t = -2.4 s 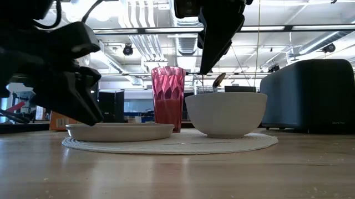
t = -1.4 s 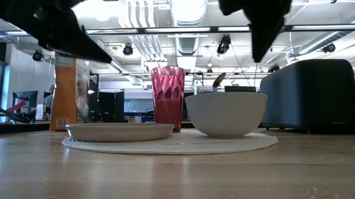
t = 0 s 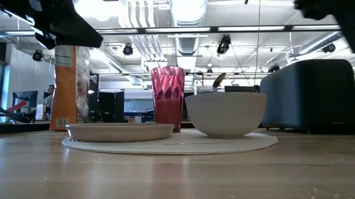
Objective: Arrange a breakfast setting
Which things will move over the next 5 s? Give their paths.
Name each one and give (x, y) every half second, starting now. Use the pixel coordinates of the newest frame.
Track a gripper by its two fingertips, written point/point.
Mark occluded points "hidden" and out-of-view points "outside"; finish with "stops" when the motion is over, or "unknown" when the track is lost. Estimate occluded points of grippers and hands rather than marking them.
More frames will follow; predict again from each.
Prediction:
red apple: hidden hidden hidden hidden hidden hidden hidden hidden (277, 39) (238, 63) (207, 92)
robot's left gripper: (101, 44)/(103, 39) (92, 47)/(91, 44) (88, 51)/(88, 49) (88, 51)/(88, 49) (89, 49)/(89, 46) (90, 48)/(90, 45) (92, 46)/(92, 43) (93, 44)/(94, 40) stops
robot's right gripper: outside outside outside outside outside outside outside outside (312, 19)/(321, 33) (238, 56)/(247, 57) (211, 87)/(221, 85)

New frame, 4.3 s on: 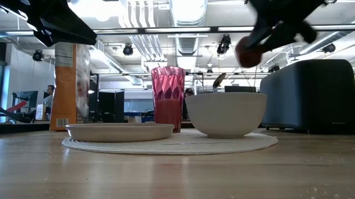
red apple: (249, 52) (215, 86) (194, 102) (190, 103) hidden hidden (196, 103) (195, 109) (193, 115) (192, 121) (192, 121)
robot's left gripper: (96, 41)/(96, 36) (95, 43)/(95, 37) (95, 44)/(94, 39) (94, 44)/(94, 39) (93, 48)/(93, 43) stops
robot's right gripper: (253, 44)/(263, 48) (216, 79)/(226, 77) (203, 96)/(213, 94) (195, 96)/(206, 97) (203, 101)/(213, 103) (206, 101)/(216, 105) (203, 101)/(214, 106) (203, 101)/(214, 106) (201, 100)/(214, 106) (200, 88)/(212, 95) (216, 70)/(228, 75)

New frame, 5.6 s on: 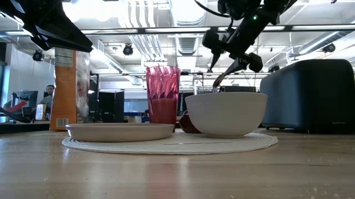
spoon with brown handle: (215, 98) (215, 98) (215, 98) (215, 98) (215, 98) (214, 97) (213, 89) (213, 70) (202, 47) (188, 24) (175, 8)
robot's left gripper: (92, 49)/(92, 44) (91, 48)/(91, 43) (91, 48)/(91, 44) (90, 50)/(90, 45) (90, 50)/(90, 46) (90, 50)/(89, 46) (90, 49)/(89, 44) (97, 29)/(98, 25) (103, 6)/(104, 3) outside outside
robot's right gripper: (215, 67)/(227, 72) (217, 71)/(229, 75) (215, 72)/(226, 77) (215, 79)/(221, 81) (216, 78)/(219, 80) (217, 79)/(217, 79) (215, 71)/(215, 71) (215, 54)/(215, 54) (210, 31)/(210, 31) outside outside

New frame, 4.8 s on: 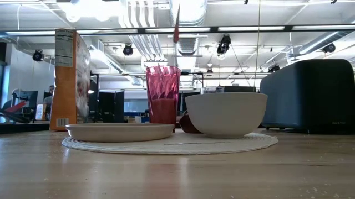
spoon with brown handle: (179, 12) (171, 3) (170, 3) (169, 2) (168, 1) (168, 1) (168, 1) (169, 1) (169, 1) hidden hidden

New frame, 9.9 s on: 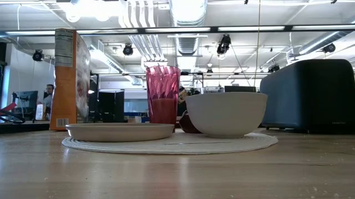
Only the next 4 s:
spoon with brown handle: hidden hidden hidden hidden (254, 44) (266, 72) (271, 86) (273, 96) (274, 107)
robot's right gripper: outside outside outside (213, 11)/(213, 11) (240, 41)/(240, 41) (253, 65)/(253, 65) (262, 78)/(262, 78) (267, 86)/(267, 86) (271, 91)/(271, 91)

